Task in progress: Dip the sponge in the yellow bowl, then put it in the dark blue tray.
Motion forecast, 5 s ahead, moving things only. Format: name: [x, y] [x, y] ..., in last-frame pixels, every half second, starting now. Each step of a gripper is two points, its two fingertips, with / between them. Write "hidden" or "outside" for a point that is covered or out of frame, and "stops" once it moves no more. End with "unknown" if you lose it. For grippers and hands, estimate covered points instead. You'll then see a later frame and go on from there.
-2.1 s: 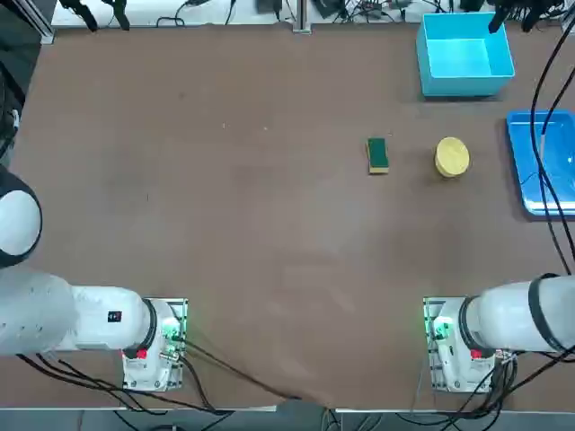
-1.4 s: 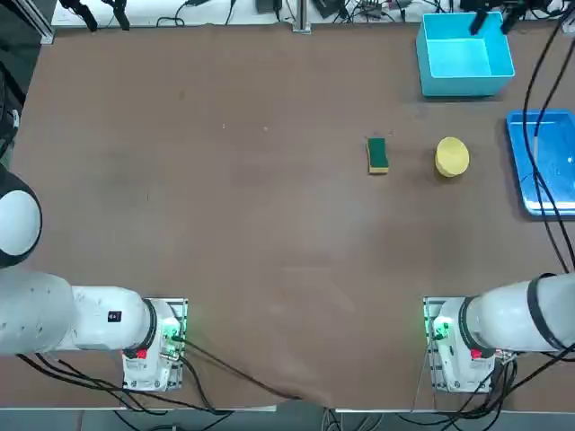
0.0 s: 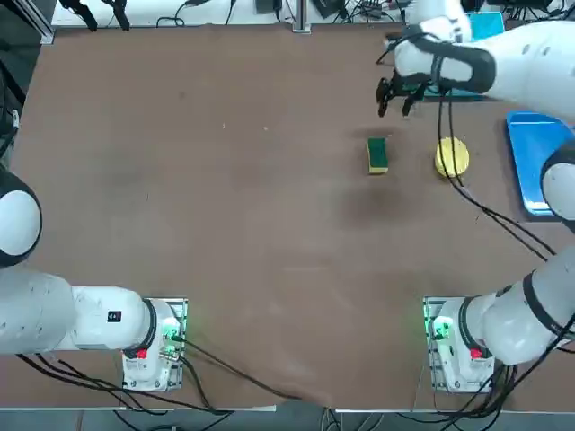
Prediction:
green and yellow sponge: [377, 155] [377, 155] [378, 156] [378, 156] [378, 156] [388, 151] [399, 145] [416, 141] [450, 143] [462, 156] [461, 158]
right gripper: [381, 116]/[405, 115] [369, 140]/[392, 137] [369, 147]/[391, 145] [369, 154]/[389, 152] [368, 162]/[388, 159] [378, 157]/[398, 153] [389, 153]/[408, 148] [406, 150]/[426, 143] [439, 151]/[459, 144] [450, 160]/[471, 155] [449, 162]/[470, 157]

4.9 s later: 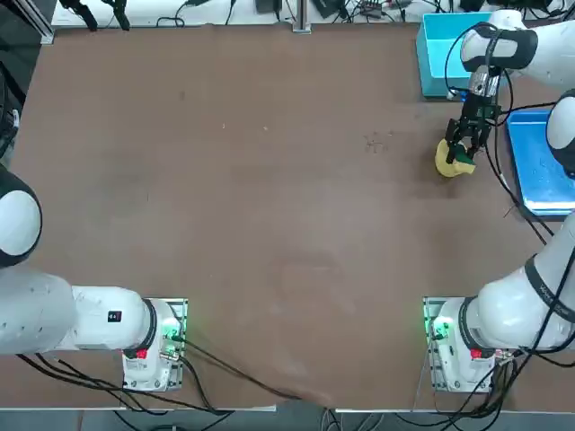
green and yellow sponge: [461, 158] [459, 156] [458, 157] [457, 159] [456, 160] [456, 160] [457, 158] [461, 153] [466, 149] [468, 149] [472, 150]
right gripper: [449, 163]/[470, 157] [448, 160]/[468, 156] [446, 162]/[467, 157] [445, 164]/[465, 158] [444, 165]/[464, 159] [444, 165]/[464, 159] [445, 164]/[466, 157] [447, 160]/[469, 152] [452, 157]/[473, 148] [453, 157]/[475, 148] [457, 158]/[479, 149]

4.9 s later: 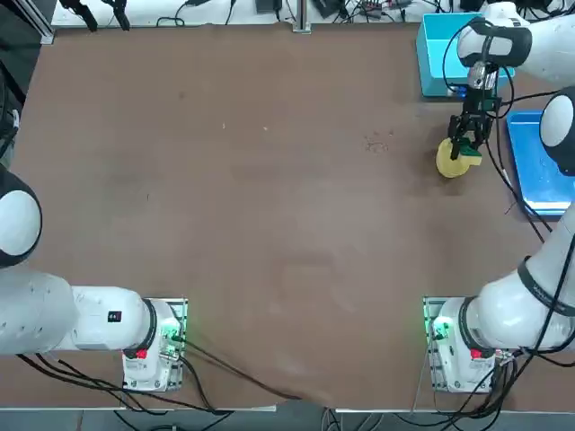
green and yellow sponge: [468, 150] [492, 148] [537, 149] [556, 157] [560, 166] [557, 171] stops
right gripper: [454, 159]/[475, 149] [478, 156]/[500, 148] [523, 156]/[546, 148] [542, 164]/[564, 157] [547, 172]/[570, 164] [544, 172]/[569, 168] [554, 145]/[573, 143] [562, 86]/[573, 85] [542, 40]/[568, 39] [509, 24]/[541, 24] [493, 35]/[526, 35]

